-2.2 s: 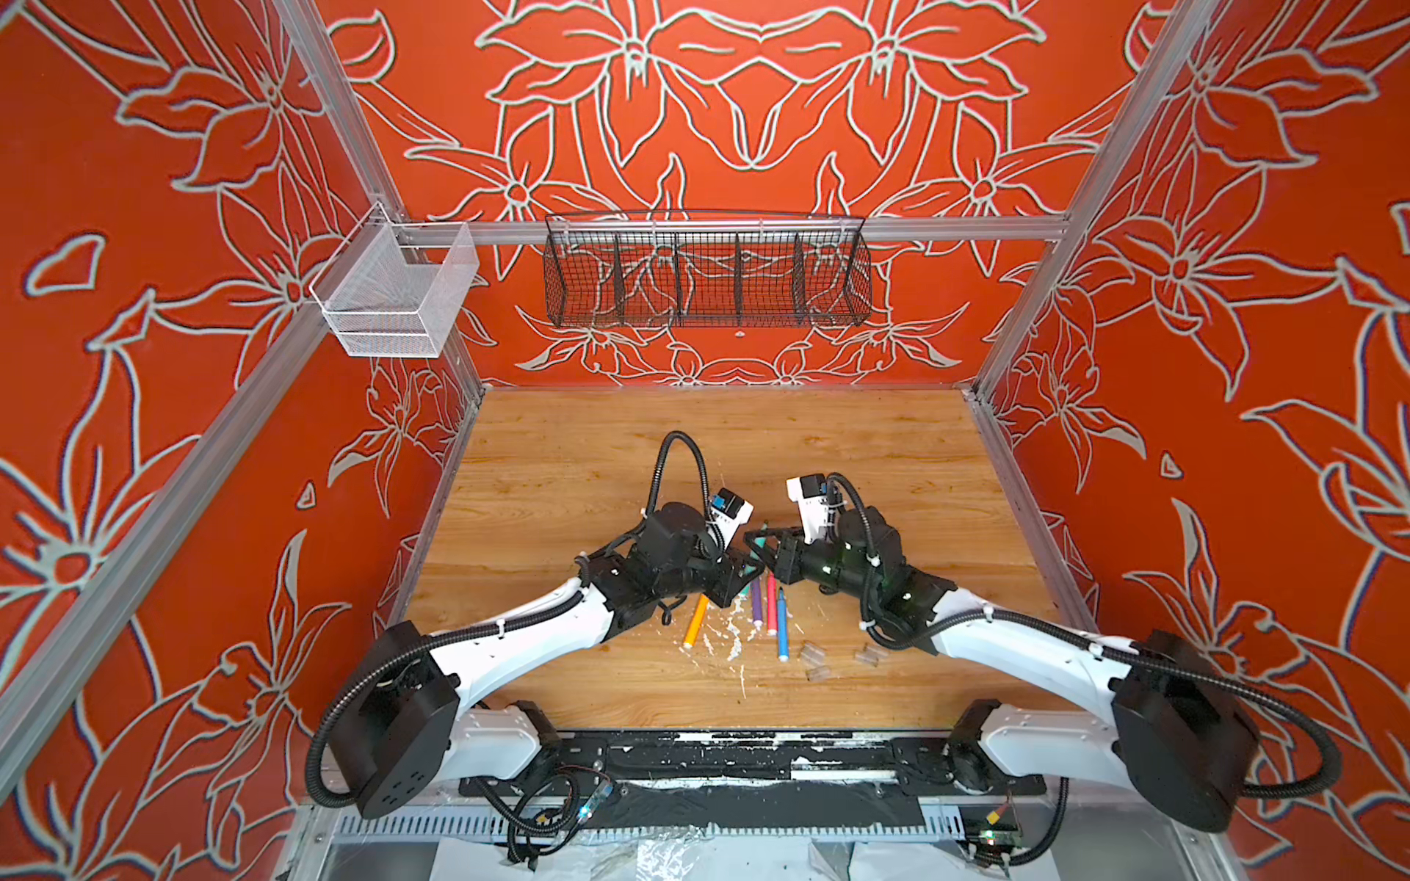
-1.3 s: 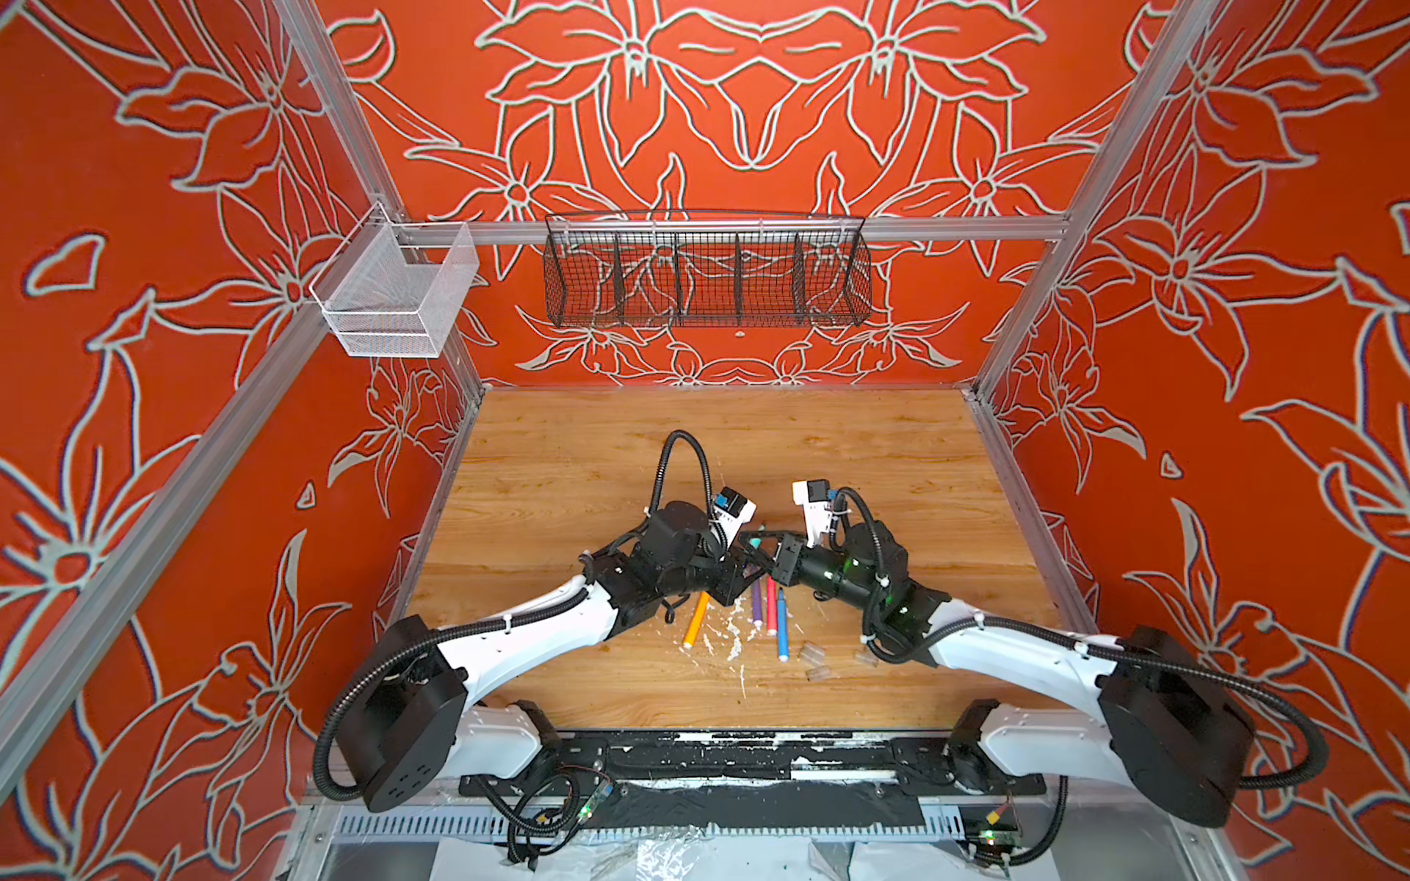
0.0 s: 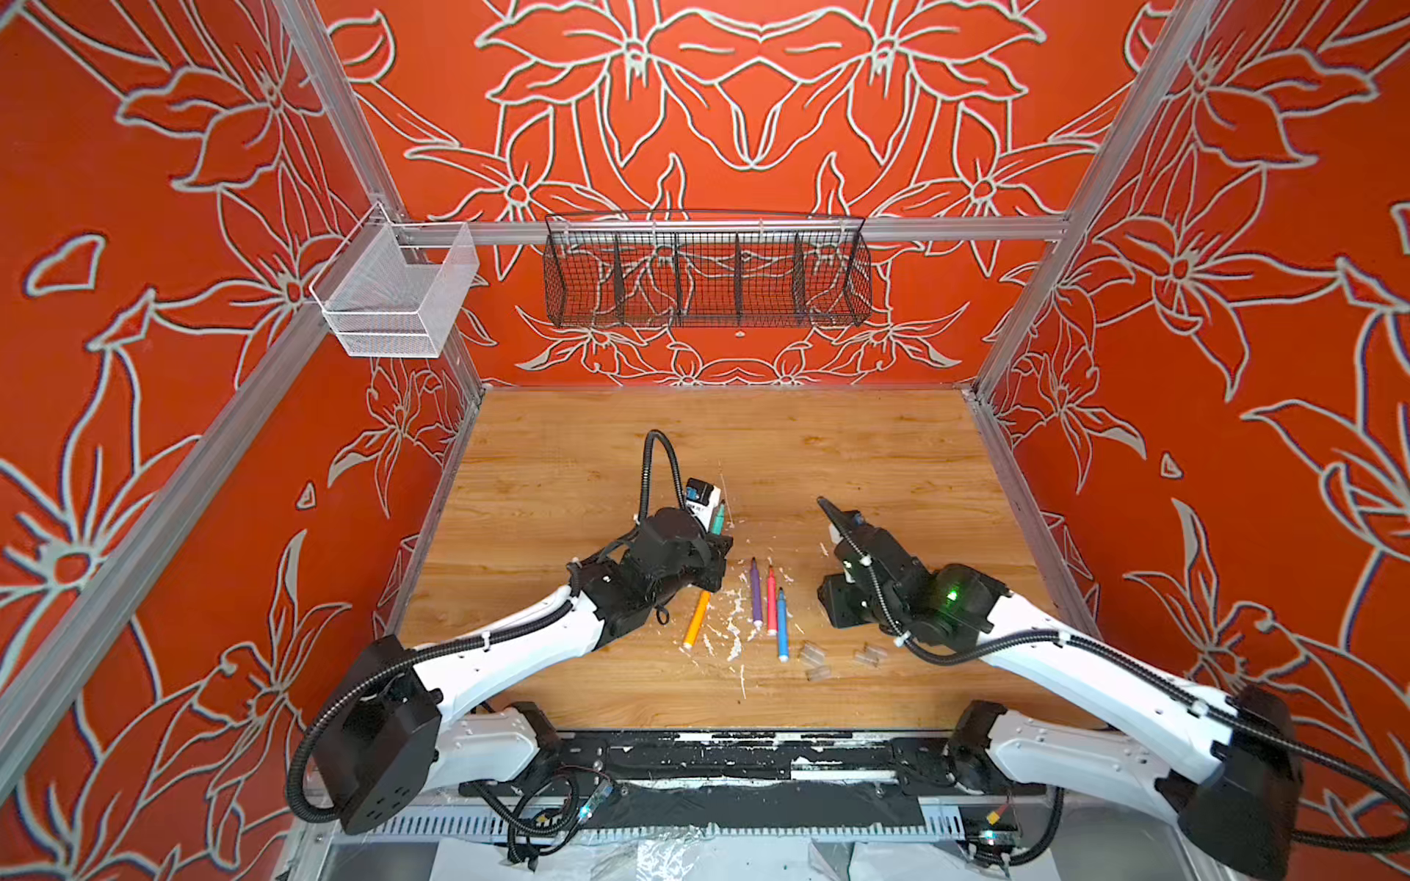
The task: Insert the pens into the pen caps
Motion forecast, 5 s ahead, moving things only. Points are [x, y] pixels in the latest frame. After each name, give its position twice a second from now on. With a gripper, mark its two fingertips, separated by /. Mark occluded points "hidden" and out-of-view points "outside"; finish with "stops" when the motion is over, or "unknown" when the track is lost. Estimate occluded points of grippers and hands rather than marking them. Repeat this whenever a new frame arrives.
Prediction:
robot's right gripper: [820, 591]/[842, 588] [817, 624]/[836, 618] [819, 654]/[836, 648] [812, 684]/[844, 672] [802, 672]/[841, 659] [816, 676]/[853, 666] [836, 688]/[862, 682] [822, 676]/[843, 671] [827, 667]/[835, 666] [834, 631]/[842, 631] [806, 506]/[813, 508]

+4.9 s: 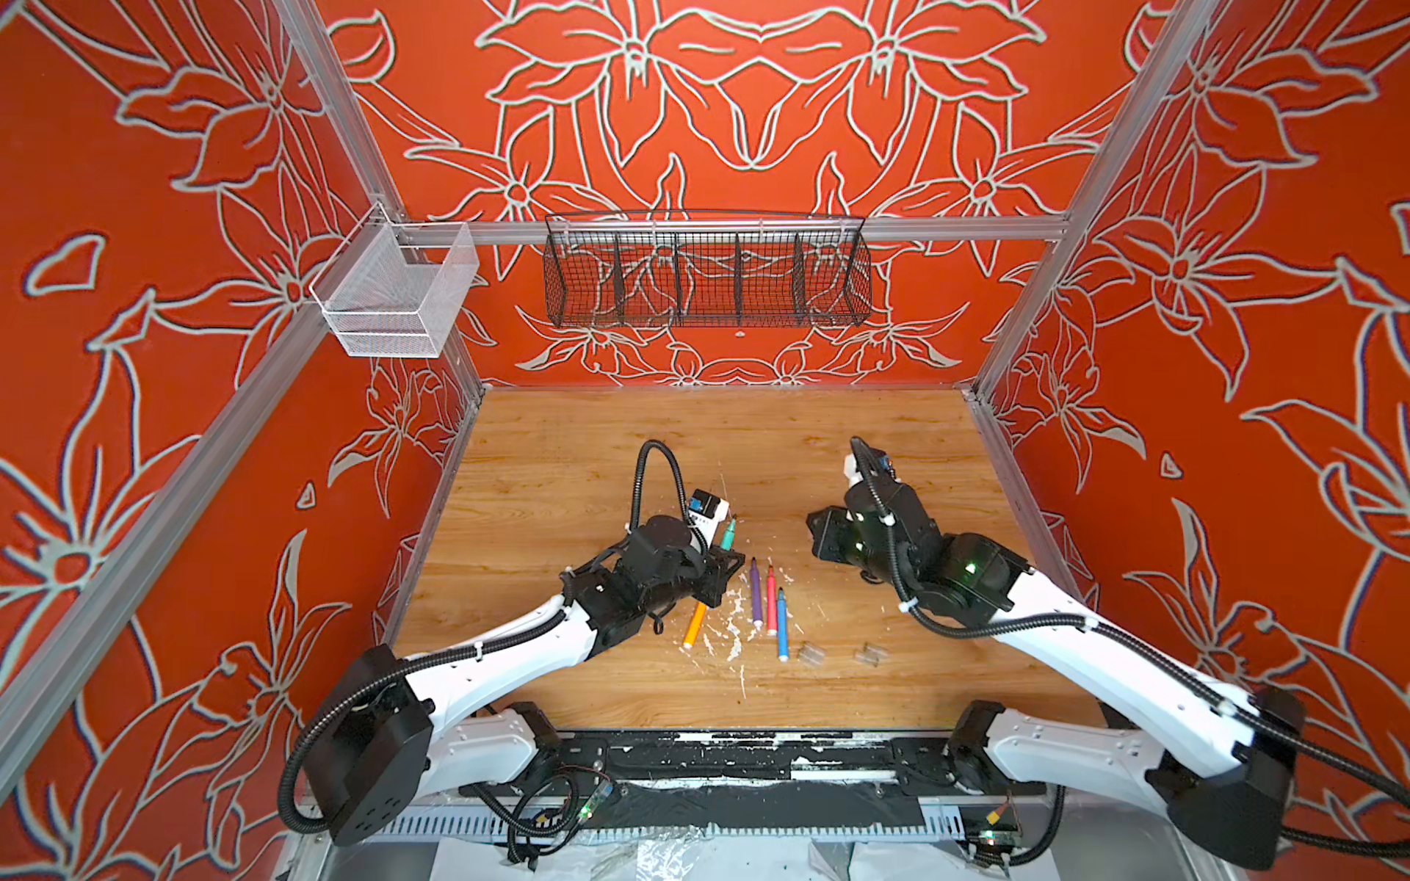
green pen: [727, 542] [745, 553] [754, 553] [757, 551] [758, 551] [758, 551] [758, 551] [758, 548] [745, 540] stops
robot's left gripper: [736, 555]/[742, 558] [755, 567]/[760, 570] [766, 574]/[771, 576] [768, 574]/[773, 576] [768, 573]/[773, 575] [769, 575]/[774, 577] [769, 576]/[774, 578] [766, 573]/[771, 575] [761, 551]/[765, 552] [747, 550]/[751, 552] [747, 537]/[751, 540]
robot's right gripper: [812, 518]/[819, 520] [816, 526]/[822, 529] [793, 504]/[797, 505] [772, 505]/[776, 506] [767, 507]/[771, 508] [770, 505]/[773, 507] [765, 508]/[769, 509] [761, 511]/[765, 513] [753, 502]/[756, 503] [738, 506]/[742, 507] [746, 508]/[761, 507]

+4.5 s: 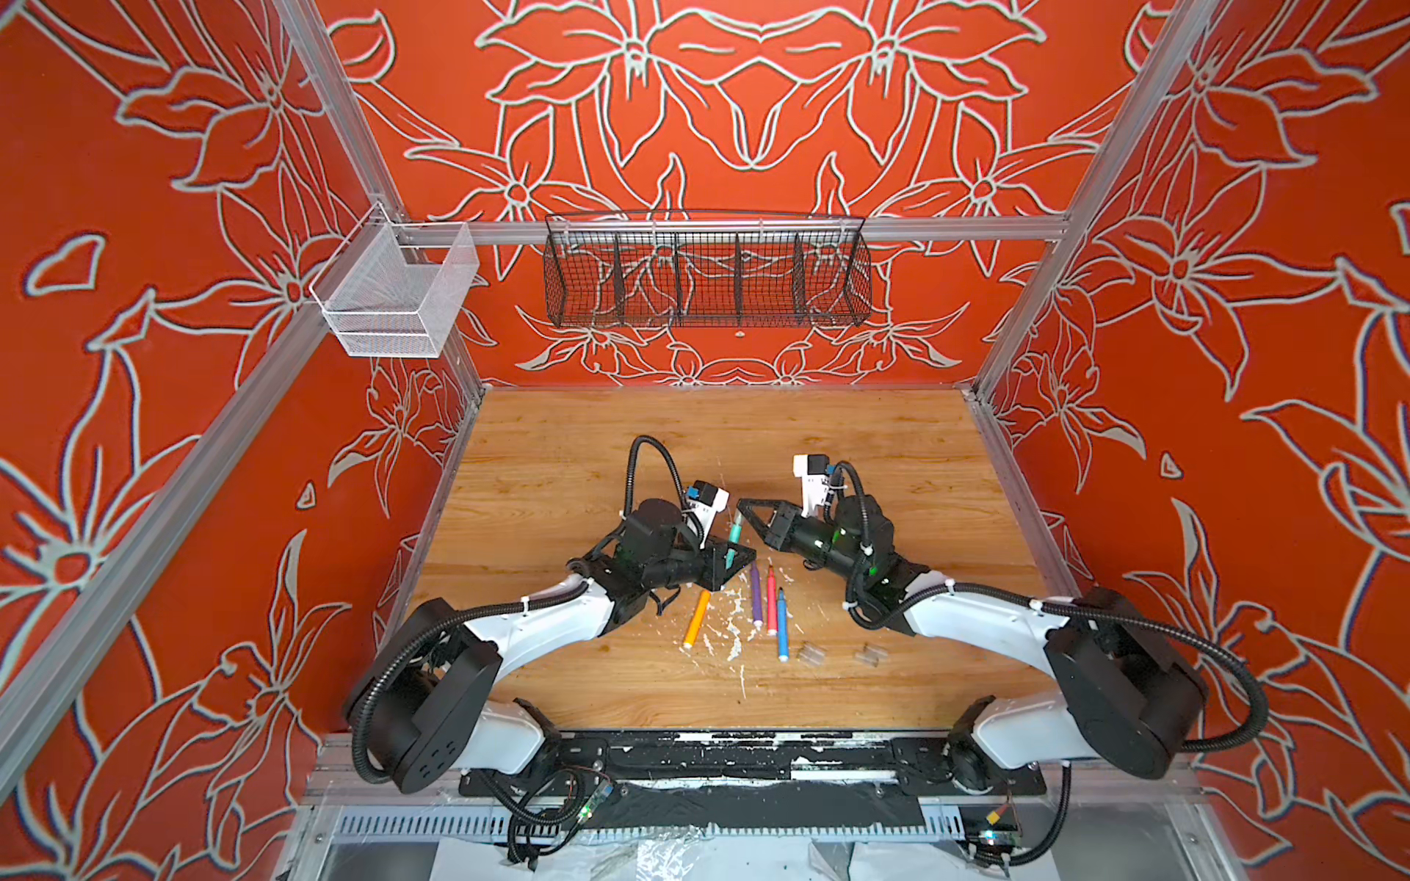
green pen: [732, 540] [741, 543] [751, 546] [756, 543] [756, 529] [743, 513] [732, 502] [728, 506] [724, 510] [693, 526] [643, 551]
robot's left gripper: [747, 550]/[751, 552] [747, 537]/[751, 540] [766, 555]/[771, 560] [765, 556]/[770, 561] [767, 533]/[772, 537] [755, 516]/[760, 520] [743, 505]/[748, 509] [738, 499]/[743, 502] [738, 504]/[743, 507] [706, 478]/[711, 480] [612, 560]/[619, 558]
robot's right gripper: [738, 506]/[742, 507] [746, 508]/[761, 507] [759, 508]/[771, 507] [755, 512]/[759, 511] [756, 495]/[761, 494] [743, 482]/[748, 480] [728, 471]/[734, 470] [719, 464]/[725, 462] [718, 475]/[723, 472] [726, 524]/[742, 514] [756, 532]/[785, 522]

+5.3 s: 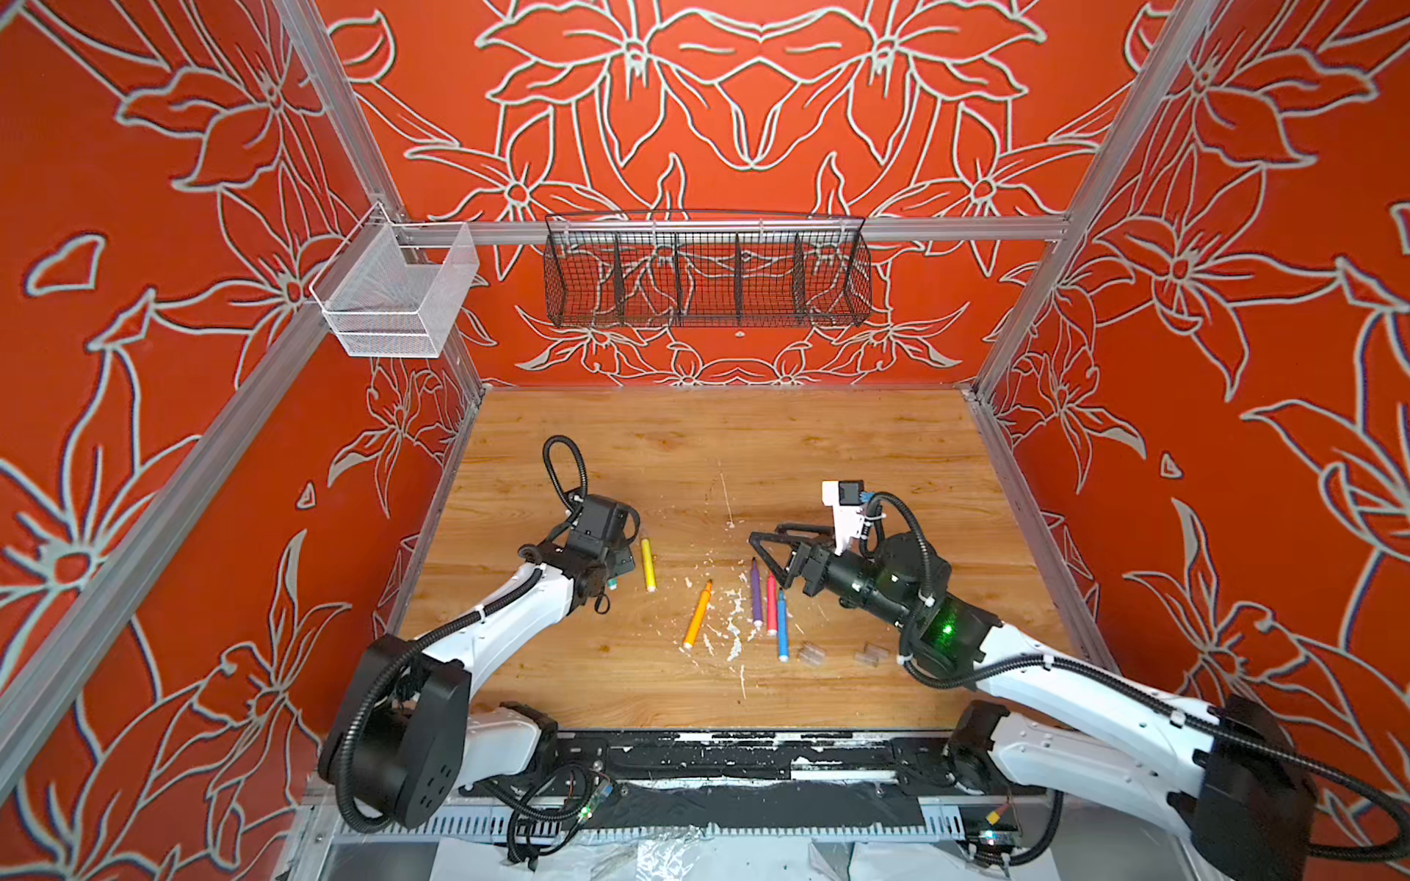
orange pen: [698, 614] [698, 614] [698, 614] [698, 614] [698, 614] [698, 614] hidden hidden hidden hidden [743, 531]
robot's left gripper: [602, 553]/[609, 551] [613, 563]/[619, 560] [619, 560]/[633, 555] [620, 550]/[638, 544] [665, 597]/[689, 599] [674, 631]/[699, 636] [681, 635]/[698, 638] [696, 628]/[699, 629] [716, 560]/[720, 561] [716, 558]/[720, 559] [737, 550]/[741, 551]
robot's right gripper: [752, 536]/[777, 527] [742, 543]/[769, 539] [740, 547]/[766, 543] [768, 536]/[801, 536] [793, 531]/[831, 534] [794, 531]/[833, 534] [792, 532]/[830, 535] [799, 531]/[837, 535] [812, 521]/[849, 530] [793, 520]/[824, 522] [766, 533]/[793, 529]

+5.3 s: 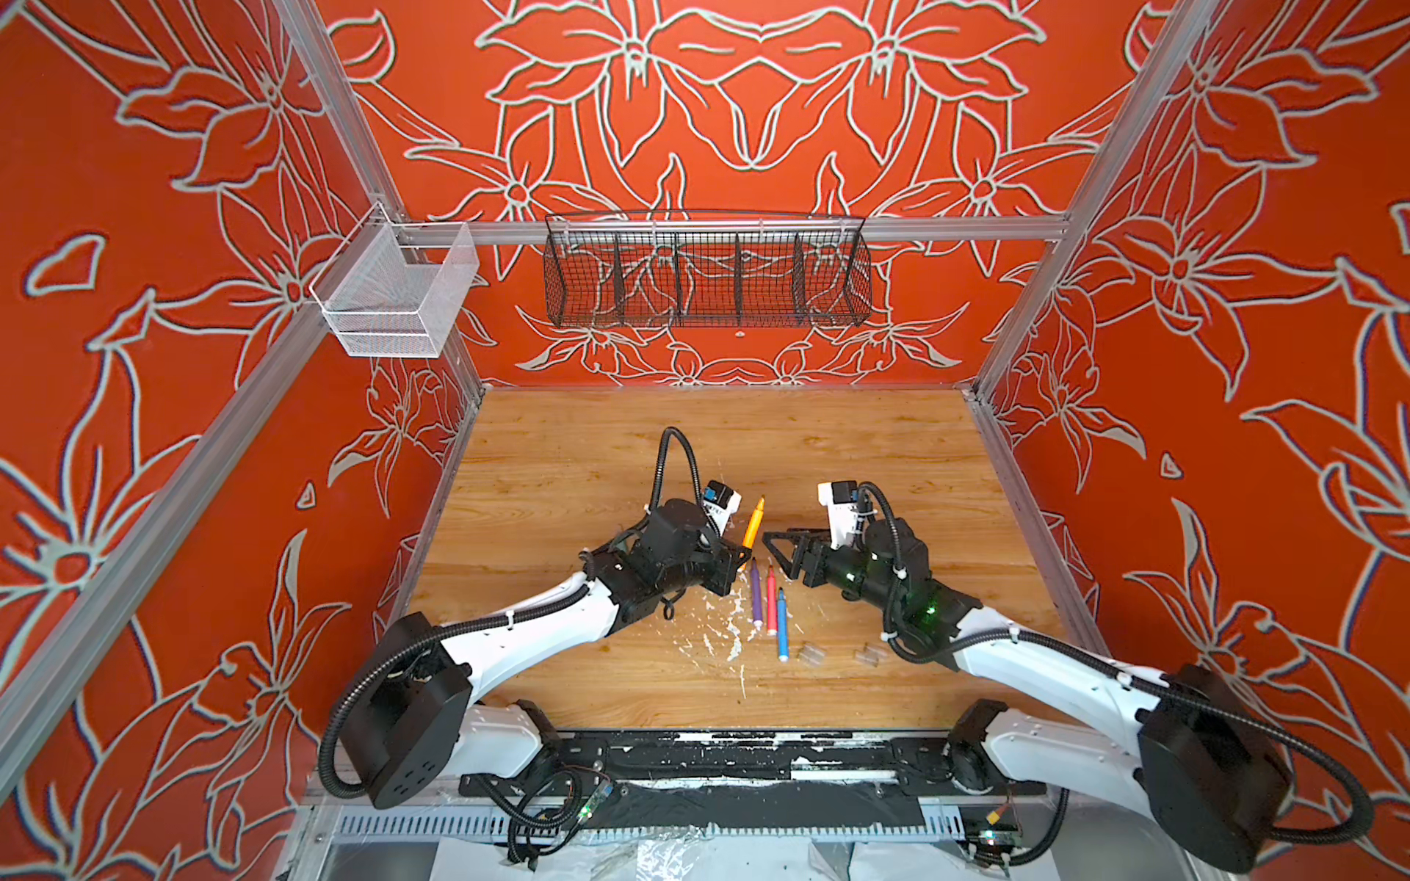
orange pen: [751, 531] [773, 555] [775, 557] [770, 554] [765, 550] [751, 544] [725, 533] [712, 528] stops
robot's left gripper: [744, 551]/[748, 553] [765, 571]/[768, 573] [770, 572]/[773, 574] [767, 561]/[782, 574] [767, 558]/[778, 567] [751, 554]/[757, 558] [718, 537]/[725, 540] stops
robot's right gripper: [765, 536]/[787, 533] [764, 538]/[779, 537] [771, 532]/[776, 532] [763, 534]/[767, 535] [757, 531]/[759, 533] [759, 536]/[773, 542] [807, 549]/[820, 552] [819, 649]/[823, 649] [823, 670]/[824, 670] [822, 668]/[823, 668] [815, 634]/[817, 634]

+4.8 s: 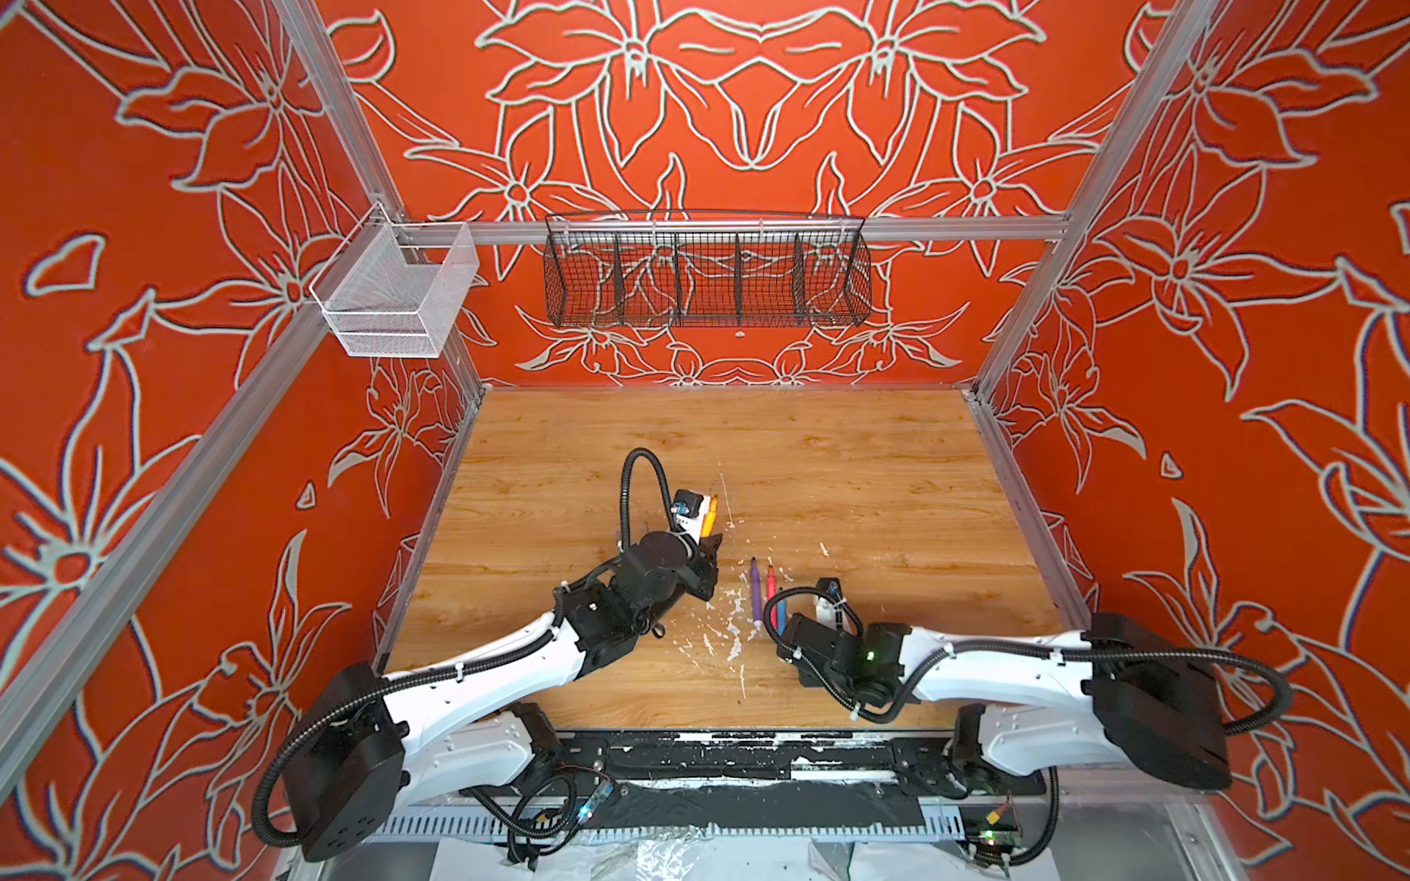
orange pen: [707, 526] [707, 526] [661, 507] [681, 518] [685, 520] [685, 520] [685, 520] [692, 522] [697, 551] [729, 564] [751, 568]
robot's left gripper: [711, 533]/[719, 536] [710, 534]/[718, 537] [684, 518]/[691, 519] [702, 536]/[709, 536] [700, 535]/[707, 535] [701, 535]/[708, 535] [701, 534]/[709, 534] [708, 537]/[715, 537] [715, 566]/[722, 570] [743, 573]/[749, 577] [764, 582]/[770, 586]
robot's right gripper: [818, 652]/[819, 652] [812, 619]/[813, 619] [812, 613]/[830, 612] [798, 626]/[816, 622] [797, 630]/[811, 627] [799, 631]/[813, 628] [799, 627]/[807, 626] [816, 620]/[824, 620] [824, 522]/[831, 524] [796, 510]/[802, 512] [785, 496]/[788, 497]

